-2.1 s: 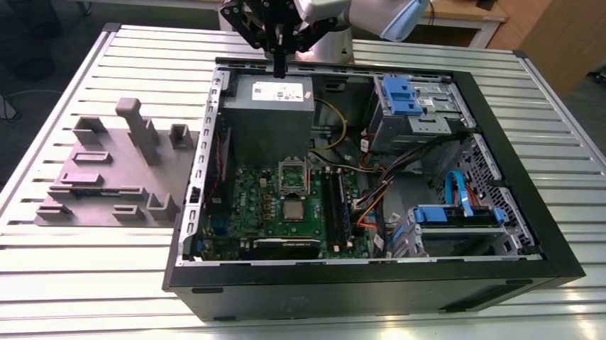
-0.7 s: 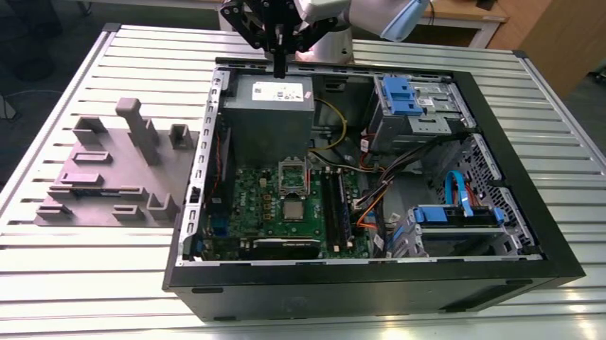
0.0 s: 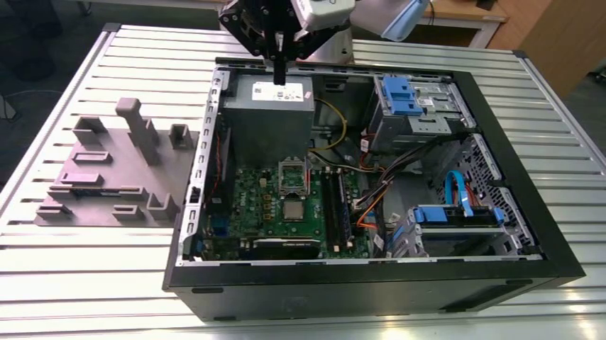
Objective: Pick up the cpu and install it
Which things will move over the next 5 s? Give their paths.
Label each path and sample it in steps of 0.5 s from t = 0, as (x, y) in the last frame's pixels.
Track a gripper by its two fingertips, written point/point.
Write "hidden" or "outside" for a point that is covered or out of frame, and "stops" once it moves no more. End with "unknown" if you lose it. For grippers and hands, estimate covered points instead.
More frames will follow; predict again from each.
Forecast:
gripper: (281, 82)/(281, 82) (281, 83)/(280, 83) (281, 89)/(280, 89) (281, 98)/(280, 98) (288, 103)/(288, 103) (289, 106)/(289, 106) (289, 108)/(288, 108) (288, 111)/(287, 111) (287, 114)/(287, 114) (292, 116)/(292, 116) (294, 117)/(293, 117)

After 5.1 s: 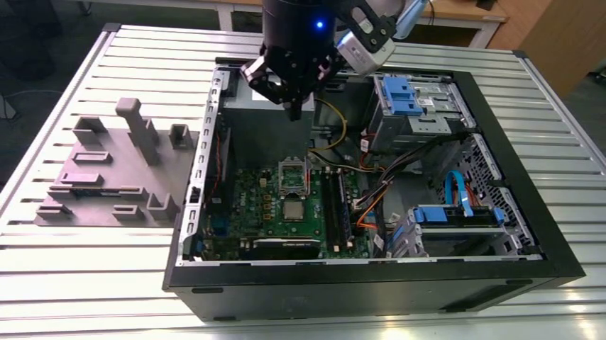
gripper: (294, 117)/(294, 117) (294, 118)/(294, 118) (293, 119)/(293, 119) (293, 121)/(292, 121) (292, 120)/(292, 120) (292, 118)/(292, 119) (292, 126)/(292, 126) (299, 131)/(299, 131) (312, 136)/(312, 136) (320, 140)/(320, 140) (320, 143)/(320, 143)

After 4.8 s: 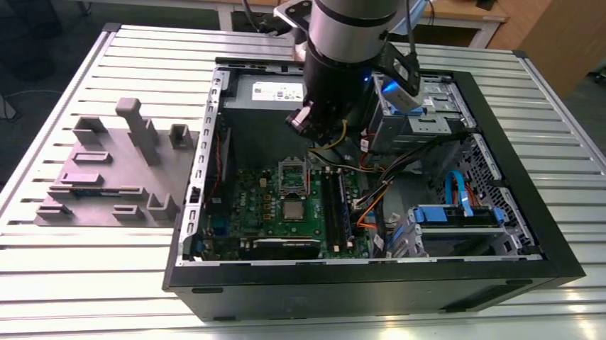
gripper: (321, 142)/(321, 142) (320, 144)/(319, 144) (321, 147)/(321, 147) (324, 148)/(323, 148) (323, 151)/(323, 151) (323, 155)/(323, 155) (322, 157)/(322, 157) (324, 159)/(323, 159) (326, 162)/(326, 162) stops

